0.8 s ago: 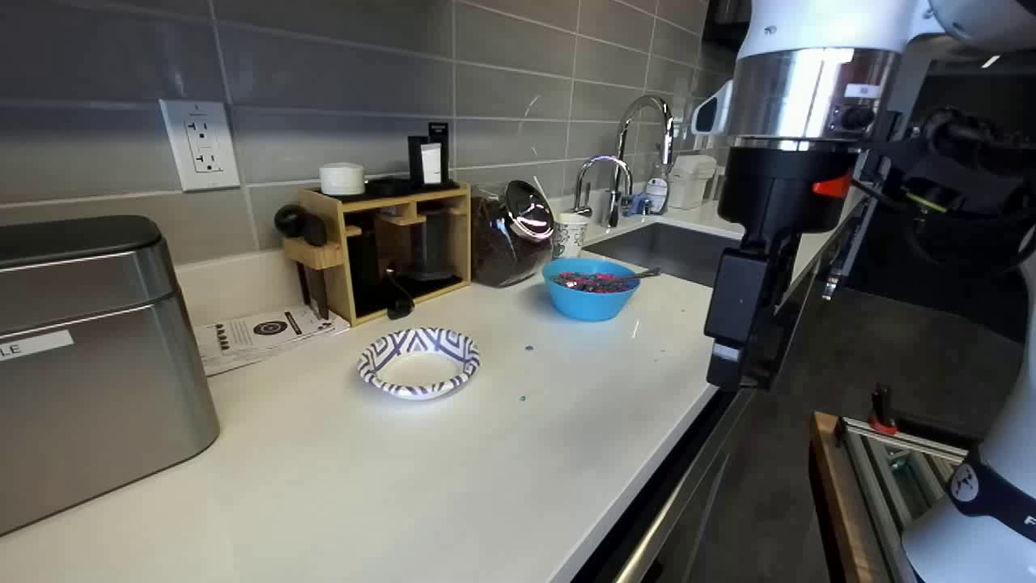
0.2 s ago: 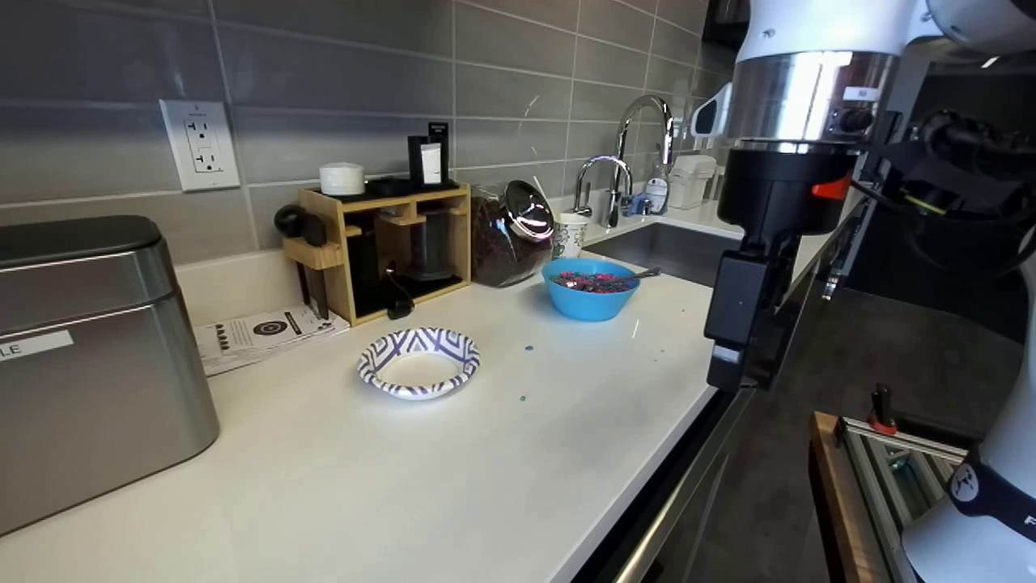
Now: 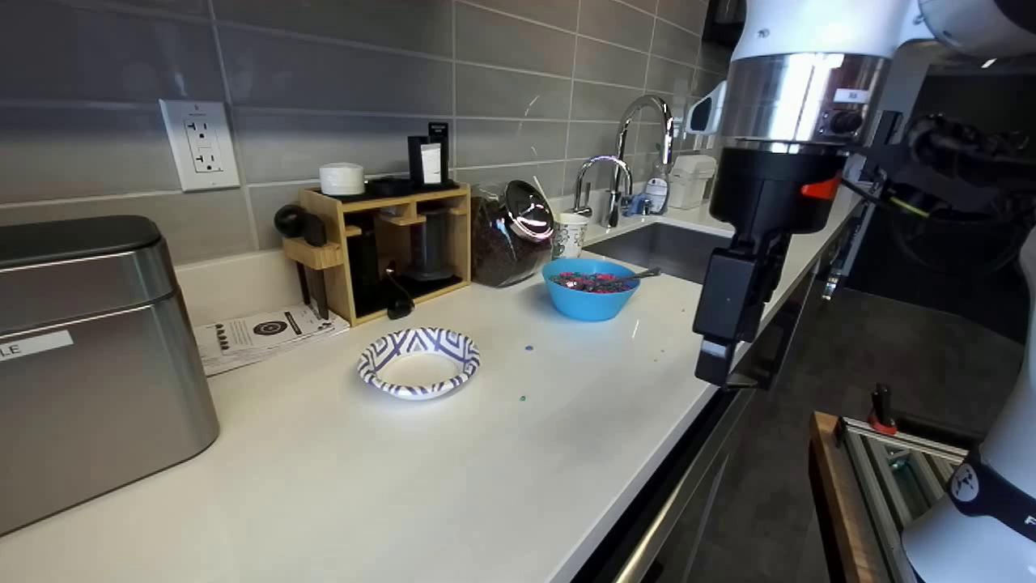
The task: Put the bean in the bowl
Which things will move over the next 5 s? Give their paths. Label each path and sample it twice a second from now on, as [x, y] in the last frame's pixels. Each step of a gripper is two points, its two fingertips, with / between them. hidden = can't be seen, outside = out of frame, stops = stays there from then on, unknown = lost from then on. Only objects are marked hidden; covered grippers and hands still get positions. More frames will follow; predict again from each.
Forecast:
gripper: [737, 339]/[710, 379] [662, 339]/[628, 373] [608, 356]/[572, 388] [576, 363]/[538, 394] [565, 375]/[529, 405] [552, 388]/[526, 410] [547, 385]/[530, 402] [536, 389]/[523, 402] [532, 397]/[526, 403] [526, 399]/[525, 399] [535, 384]/[534, 385]

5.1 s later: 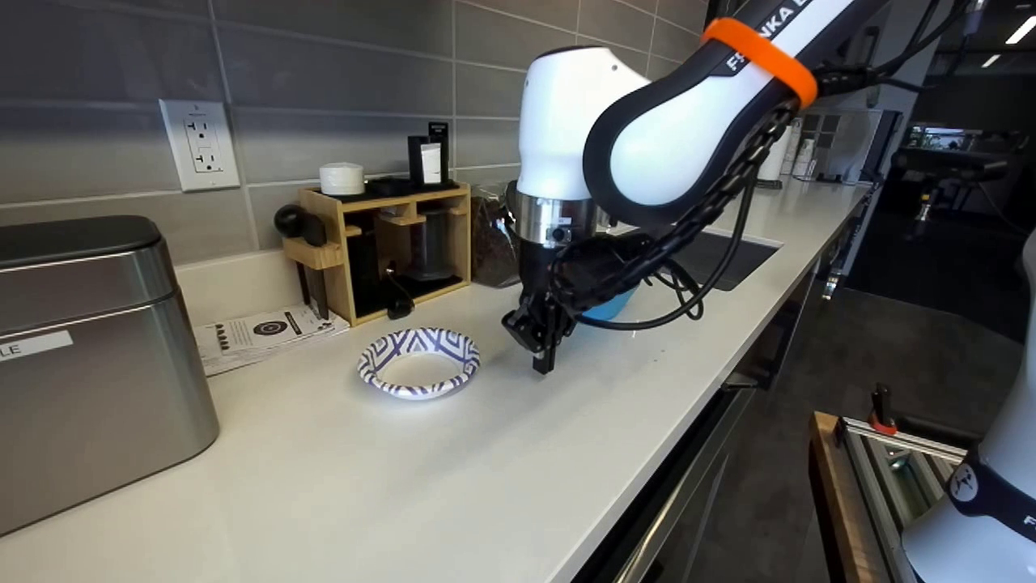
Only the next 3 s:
gripper: [543, 369]/[542, 369] [573, 292]/[572, 292] [613, 257]/[612, 257] [616, 243]/[615, 243] [598, 251]/[588, 253] [608, 242]/[574, 247] [673, 228]/[625, 232]

